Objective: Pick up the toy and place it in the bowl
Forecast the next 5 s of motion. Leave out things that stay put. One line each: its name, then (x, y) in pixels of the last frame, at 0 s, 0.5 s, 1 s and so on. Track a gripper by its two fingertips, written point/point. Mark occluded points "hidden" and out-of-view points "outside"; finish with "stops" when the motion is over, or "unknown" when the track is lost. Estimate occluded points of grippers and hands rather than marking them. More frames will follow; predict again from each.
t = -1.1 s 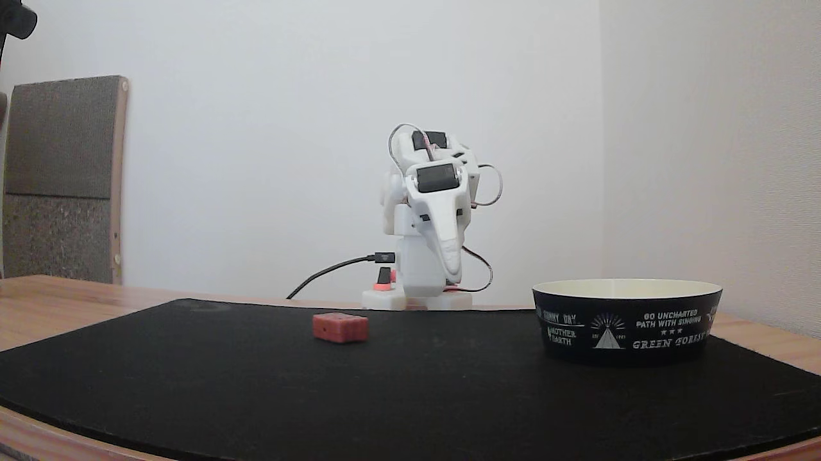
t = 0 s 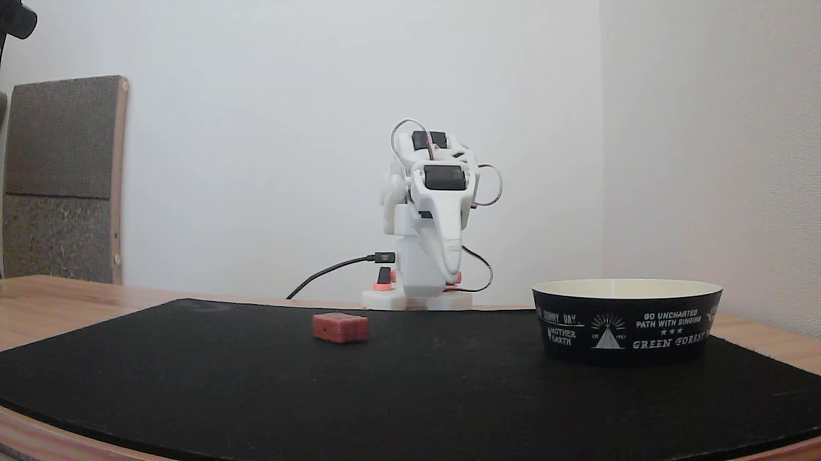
red toy block: (340, 328) (340, 328) (340, 328) (340, 328) (340, 328) (340, 328) (385, 304) (498, 246) hidden hidden hidden
white robot gripper: (454, 271)/(454, 282) (458, 254)/(454, 280) (437, 214)/(436, 218) (394, 252)/(400, 253) (320, 315)/(375, 308) (295, 331)/(355, 322) (350, 314)/(396, 305) (489, 248)/(498, 249) (591, 222)/(552, 269) (516, 259)/(504, 279) (470, 269)/(469, 280)

